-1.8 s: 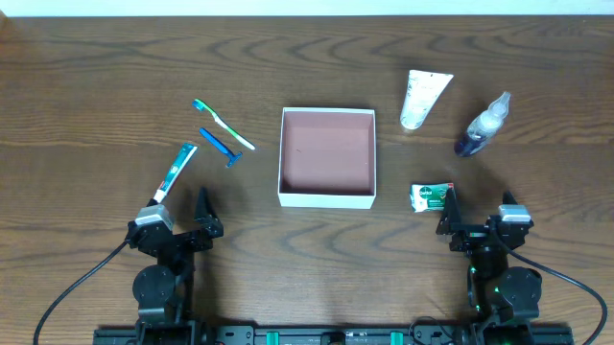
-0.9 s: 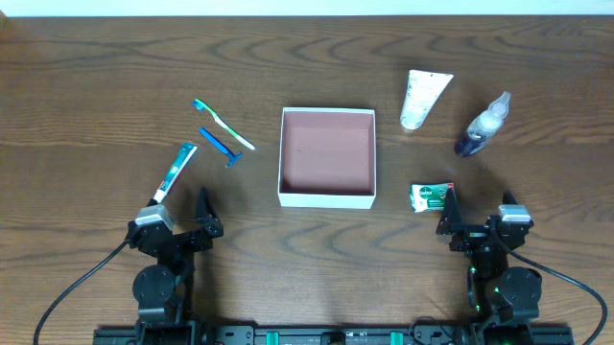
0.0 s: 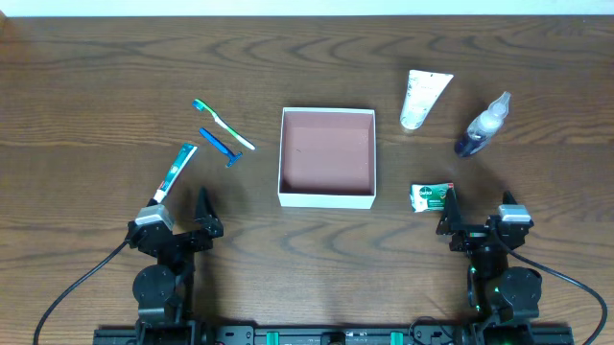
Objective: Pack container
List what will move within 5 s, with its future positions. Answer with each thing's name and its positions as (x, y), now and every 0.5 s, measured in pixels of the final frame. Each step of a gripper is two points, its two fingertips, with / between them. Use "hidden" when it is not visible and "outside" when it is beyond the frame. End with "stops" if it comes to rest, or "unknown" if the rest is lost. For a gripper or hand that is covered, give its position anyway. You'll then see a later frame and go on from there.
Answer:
right gripper: (450, 189)/(507, 191) (446, 172)/(506, 170) (442, 155)/(505, 149) (433, 120)/(489, 108) (425, 92)/(476, 75) (426, 94)/(472, 73) (428, 89)/(458, 74) (433, 83)/(446, 75) (435, 81)/(442, 75) (432, 80)/(440, 74) (430, 80)/(437, 74)

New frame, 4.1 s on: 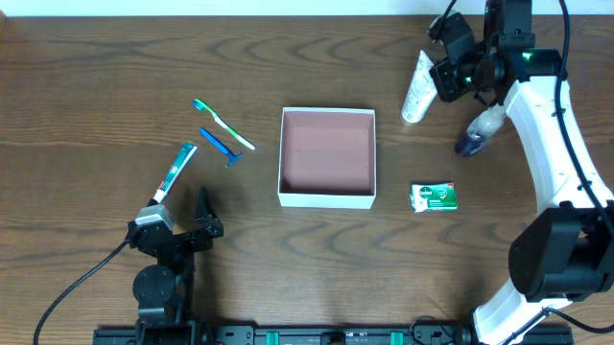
white cream tube: (422, 88) (422, 88) (421, 88) (415, 76) (406, 54) (359, 69) (318, 94) (302, 106) (299, 108) (298, 109) (296, 113)
right gripper: (435, 80)/(442, 75) (432, 80)/(439, 74) (429, 80)/(436, 74) (424, 69)/(431, 63) (418, 51)/(425, 46) (366, 61)/(374, 57) (319, 85)/(326, 83) (299, 98)/(307, 97) (294, 100)/(302, 99) (291, 102)/(301, 101) (283, 105)/(305, 102)

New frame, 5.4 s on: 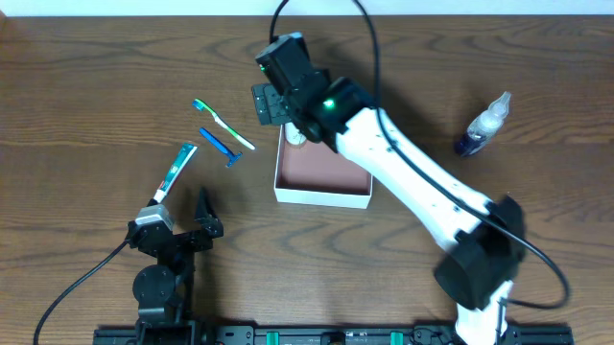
right gripper: (269, 110)/(319, 105) (350, 98)/(407, 98) (353, 137)/(403, 137) (357, 149)/(403, 149) (362, 158)/(405, 158) (369, 154)/(411, 151) (364, 136)/(410, 130) (395, 101)/(446, 99) (470, 90)/(514, 106) (482, 96)/(519, 114) (487, 103)/(507, 114)

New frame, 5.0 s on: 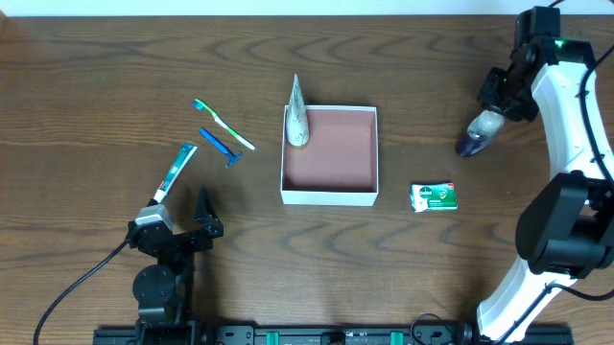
clear pump bottle with blue liquid: (483, 127) (471, 122) (439, 101) (378, 103) (342, 120) (330, 129) (325, 125) (320, 121) (320, 120) (325, 127) (327, 129)
white box with pink interior: (330, 155) (330, 155) (330, 155) (330, 155) (330, 155) (330, 155) (332, 153) (335, 151) (336, 147) (338, 141) (339, 139)
right gripper: (487, 103)/(507, 114) (480, 100)/(494, 109) (447, 78)/(461, 84) (378, 82)/(391, 81) (335, 100)/(348, 95) (320, 107)/(333, 102) (315, 105)/(328, 100) (310, 103)/(323, 97) (307, 102)/(324, 95) (306, 102)/(334, 91) (340, 105)/(367, 96)

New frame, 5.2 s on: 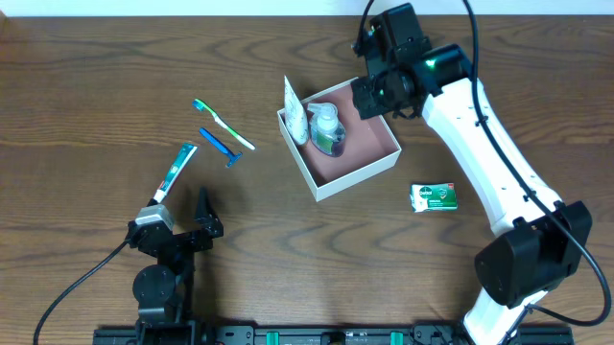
right gripper: (363, 107)/(387, 100) (360, 140)/(375, 134) (347, 147)/(358, 142) (340, 148)/(352, 143) (334, 150)/(346, 146) (348, 156)/(359, 151) (365, 163)/(377, 159) (365, 168)/(376, 164) (359, 171)/(374, 167) (376, 154)/(411, 151) (399, 136)/(453, 135)

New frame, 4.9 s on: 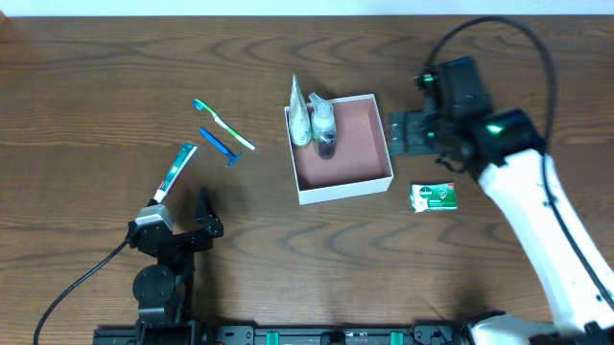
right gripper: (394, 137)/(448, 135) (416, 132)/(472, 135) (426, 131)/(483, 136) (427, 131)/(484, 136) (422, 138)/(475, 141) (416, 145)/(465, 150) (411, 159)/(456, 182) (414, 165)/(453, 203) (422, 168)/(454, 207) (423, 179)/(448, 209) (423, 183)/(445, 206)

